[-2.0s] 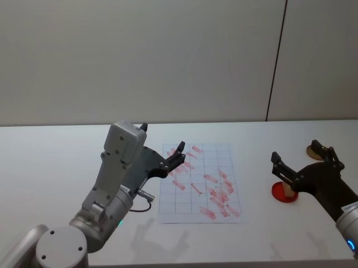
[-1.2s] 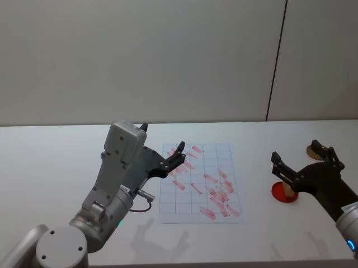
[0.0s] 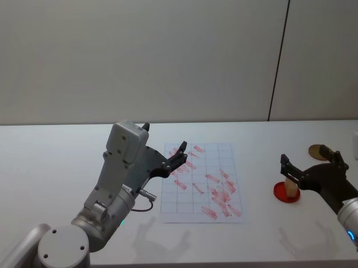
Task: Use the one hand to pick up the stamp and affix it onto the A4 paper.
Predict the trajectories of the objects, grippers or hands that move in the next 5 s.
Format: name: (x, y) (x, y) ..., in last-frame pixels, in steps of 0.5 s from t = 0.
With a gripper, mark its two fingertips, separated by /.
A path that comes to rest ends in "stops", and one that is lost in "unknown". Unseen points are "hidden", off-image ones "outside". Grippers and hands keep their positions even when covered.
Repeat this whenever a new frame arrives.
wooden stamp: (290, 186) (290, 186) (290, 186) (290, 186) (290, 186) (290, 186) (290, 186) (292, 186) (290, 181) (273, 164) (241, 167)
robot's right gripper: (281, 159)/(317, 149) (286, 163)/(321, 156) (286, 169)/(320, 165) (283, 172)/(316, 171) (276, 173)/(308, 173) (272, 178)/(299, 177) (282, 180)/(295, 179) (288, 180)/(295, 179) (286, 177)/(293, 177) (270, 155)/(277, 155) (236, 158)/(243, 157)

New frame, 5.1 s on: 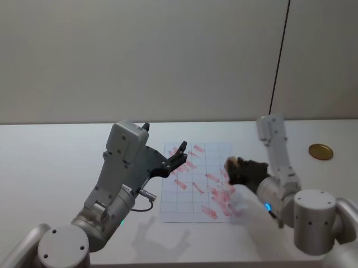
wooden stamp: (234, 169) (217, 190) (210, 200) (207, 201) (206, 203) (207, 202) (206, 185) (212, 162) (238, 158) (270, 159) (276, 169)
robot's right gripper: (228, 163)/(235, 161) (210, 187)/(216, 184) (207, 196)/(213, 193) (203, 197)/(208, 194) (201, 200)/(207, 197) (202, 200)/(208, 197) (200, 184)/(206, 181) (204, 154)/(210, 151) (232, 150)/(239, 147) (264, 153)/(271, 151) (278, 161)/(285, 159)

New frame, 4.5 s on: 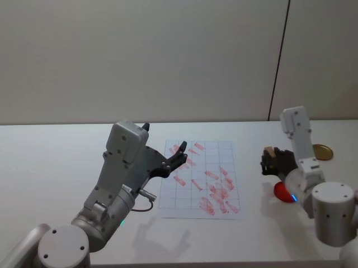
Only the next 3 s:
wooden stamp: (270, 159) (276, 169) (283, 179) (289, 185) (293, 186) stops
robot's right gripper: (264, 153)/(271, 151) (278, 161)/(285, 159) (281, 174)/(287, 172) (282, 181)/(294, 178) (275, 174)/(301, 168) (278, 154)/(311, 148) (288, 144)/(323, 137)

